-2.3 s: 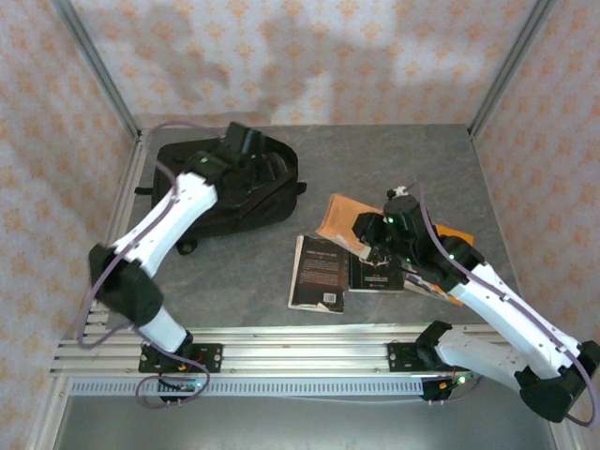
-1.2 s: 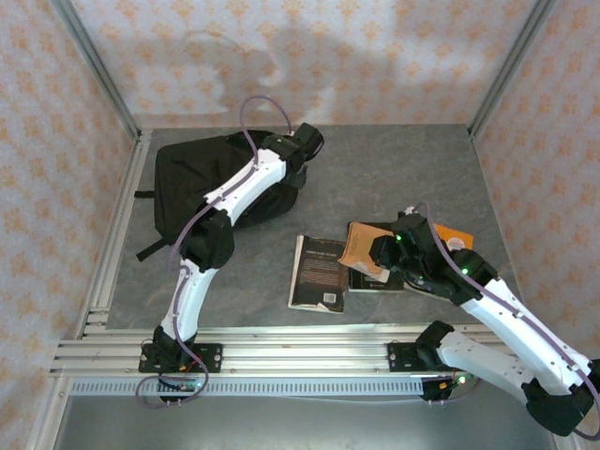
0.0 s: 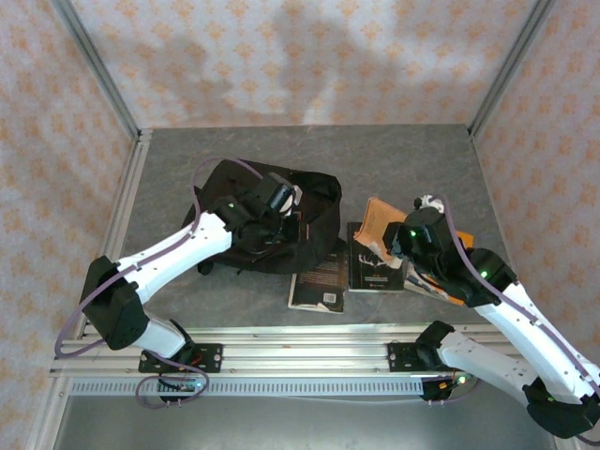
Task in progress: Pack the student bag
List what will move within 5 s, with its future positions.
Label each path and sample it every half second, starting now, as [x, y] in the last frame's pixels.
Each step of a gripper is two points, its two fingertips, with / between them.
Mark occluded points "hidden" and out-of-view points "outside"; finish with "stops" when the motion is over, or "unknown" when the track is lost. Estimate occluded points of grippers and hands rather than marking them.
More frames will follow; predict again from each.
black backpack: [262, 218] [266, 222] [269, 224] [270, 224] [265, 224] [263, 224] [261, 223] [257, 221] [253, 218] [250, 215] [249, 212]
light orange paperback book: [387, 233] [372, 237] [362, 231] [347, 218] [319, 205] [313, 206] [317, 217] [306, 215] [287, 215] hidden hidden
clear plastic case with white label: hidden hidden hidden [294, 222] [291, 221] [290, 221] [287, 221] [284, 223] [275, 221] [272, 217] [272, 213]
robot's left gripper: [305, 234]/[305, 234] [308, 238]/[312, 237] [306, 230]/[306, 230] [280, 223]/[280, 223] [259, 212]/[279, 208] [263, 206]/[284, 202] [280, 189]/[281, 188] [263, 178]/[264, 177] [253, 167]/[254, 166] [252, 162]/[253, 162] [256, 160]/[257, 160]
robot's right gripper: [391, 229]/[397, 231] [376, 234]/[382, 235] [374, 233]/[379, 235] [355, 213]/[360, 215] [329, 201]/[334, 205] [323, 201]/[327, 205] [326, 209]/[330, 213] [319, 216]/[323, 220] [299, 209]/[302, 213] [261, 204]/[264, 208] [226, 202]/[238, 216]

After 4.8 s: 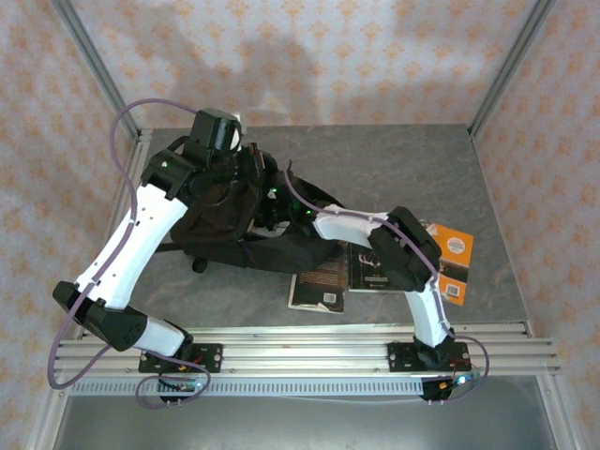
robot's left gripper: [257, 161]/[258, 161] [249, 156]/[250, 156] [250, 165]/[251, 165] [223, 169]/[224, 168] [211, 166]/[212, 165] [250, 215]/[264, 213] [277, 275]/[291, 278] [290, 284]/[300, 286] [294, 287]/[298, 288] stops
robot's right gripper: [235, 204]/[241, 212] [239, 204]/[261, 217] [283, 201]/[307, 206] [346, 221]/[372, 227] [342, 264]/[362, 267] [334, 284]/[349, 287] [337, 291]/[351, 295] [337, 295]/[351, 299] [333, 293]/[347, 297] [329, 293]/[345, 296] [327, 287]/[342, 290]

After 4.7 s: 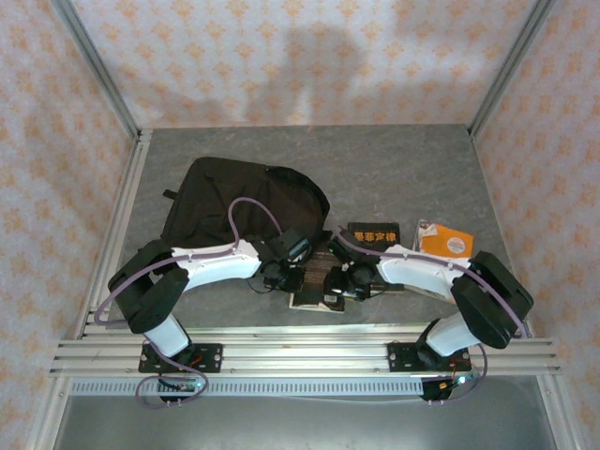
dark brown book with barcode: [319, 274] [315, 271] [316, 274] [317, 272] [318, 271] [319, 271] [317, 272] [316, 273] [314, 273] [308, 275] [304, 274]
robot's left gripper: [295, 287]/[297, 287] [294, 288]/[295, 288] [292, 288]/[293, 288] [293, 288]/[294, 288] [295, 288]/[295, 288] [296, 288]/[296, 288] [296, 288]/[296, 288] [292, 289]/[292, 289] [292, 289]/[292, 289] [282, 294]/[282, 294] [281, 294]/[281, 294]
robot's right gripper: [329, 292]/[344, 296] [323, 284]/[337, 287] [328, 290]/[341, 295] [328, 287]/[343, 291] [321, 265]/[343, 268] [326, 264]/[350, 264] [317, 265]/[341, 266] [317, 269]/[340, 272] [314, 274]/[338, 274] [310, 272]/[326, 278] [307, 285]/[310, 287]

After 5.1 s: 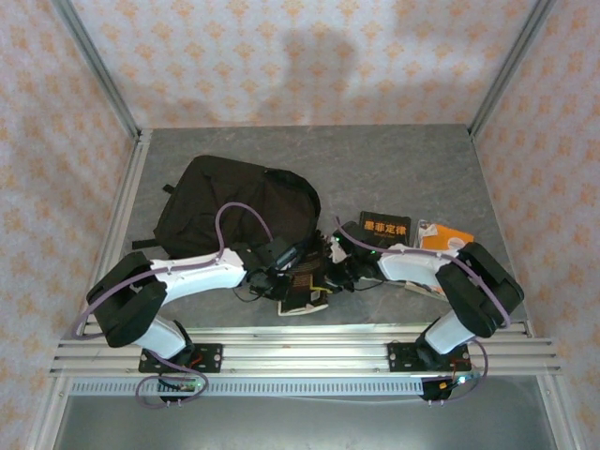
dark brown book with barcode: [304, 274] [345, 257] [331, 226] [323, 216] [321, 207] [327, 202] [322, 198] [308, 182] [294, 167] [282, 154] [293, 163]
robot's left gripper: [282, 293]/[282, 293] [278, 258]/[296, 261] [286, 207]/[316, 210] [285, 206]/[308, 212] [302, 197]/[313, 205] [312, 202]/[313, 203] [312, 198]/[314, 199] [285, 160]/[287, 158] [276, 156]/[276, 153] [275, 160]/[275, 157] [275, 164]/[277, 159]
robot's right gripper: [312, 287]/[314, 288] [349, 273]/[352, 273] [338, 245]/[340, 244] [325, 241]/[327, 240] [325, 232]/[326, 231] [336, 224]/[337, 223] [335, 211]/[349, 209] [352, 156]/[362, 174] [323, 141]/[322, 161] [311, 150]/[309, 164] [309, 164]/[309, 166]

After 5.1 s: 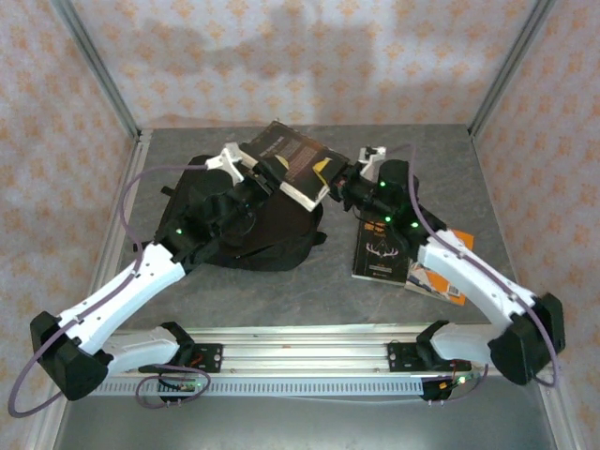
black backpack: [238, 213] [238, 213] [238, 213] [239, 214] [242, 217] [246, 221] [244, 223] [242, 224] [244, 228] [249, 222] [252, 219]
dark brown book with barcode: [295, 165] [392, 206] [394, 221] [383, 221] [344, 215] [305, 208] [308, 211] [311, 215] [304, 212] [277, 206] [249, 207]
robot's left gripper: [274, 171]/[283, 161] [292, 223]/[317, 235] [299, 226]/[313, 236] [297, 223]/[297, 223] [271, 209]/[271, 209] [262, 214]/[283, 216] [269, 205]/[295, 207] [269, 198]/[269, 198] [247, 188]/[247, 188] [253, 173]/[253, 173] [259, 168]/[260, 168]
robot's right gripper: [317, 167]/[317, 170] [398, 204]/[401, 205] [401, 218]/[404, 220] [396, 218]/[399, 219] [361, 206]/[363, 208] [324, 200]/[325, 202] [321, 197]/[323, 200] [328, 206]/[330, 208] [325, 203]/[327, 205] [296, 200]/[297, 202] [269, 197]/[271, 199]

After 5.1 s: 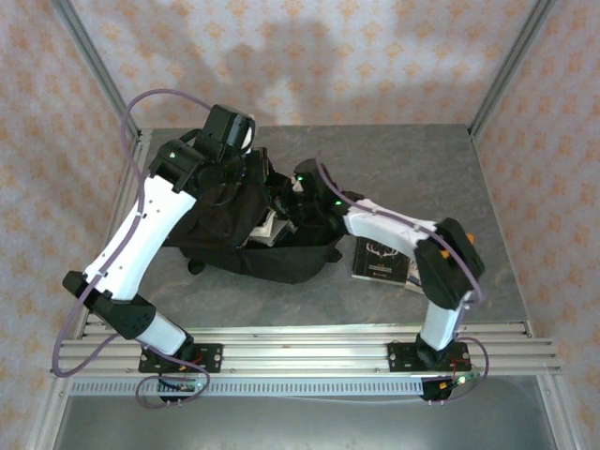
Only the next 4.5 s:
black backpack: [252, 218] [256, 219] [261, 220] [249, 210] [243, 212] [240, 215] stops
dark brown book with barcode: [243, 207] hidden hidden [219, 206] hidden hidden hidden hidden hidden hidden
black book with antler design: [382, 248] [382, 248] [382, 248] [382, 248] [382, 248] [382, 248] [378, 250] [372, 254] [366, 258] [364, 257]
clear plastic case with white label: [269, 220] [281, 223] [292, 225] [274, 210] [268, 211] hidden hidden hidden hidden hidden
robot's left gripper: [261, 167]/[262, 167] [256, 165]/[257, 165] [251, 168]/[251, 168] [217, 156]/[217, 156] [230, 165]/[231, 165] [280, 191]/[297, 192] [317, 199]/[336, 200] [333, 235]/[350, 237] [340, 240]/[356, 243] [342, 241]/[357, 244]
robot's right gripper: [262, 203]/[263, 205] [244, 218]/[266, 224] [281, 204]/[307, 211] [373, 216]/[403, 228] [375, 234]/[405, 245] [377, 236]/[403, 249] [362, 247]/[384, 260] [385, 255]/[401, 267] [385, 264]/[393, 271] [381, 264]/[387, 269]

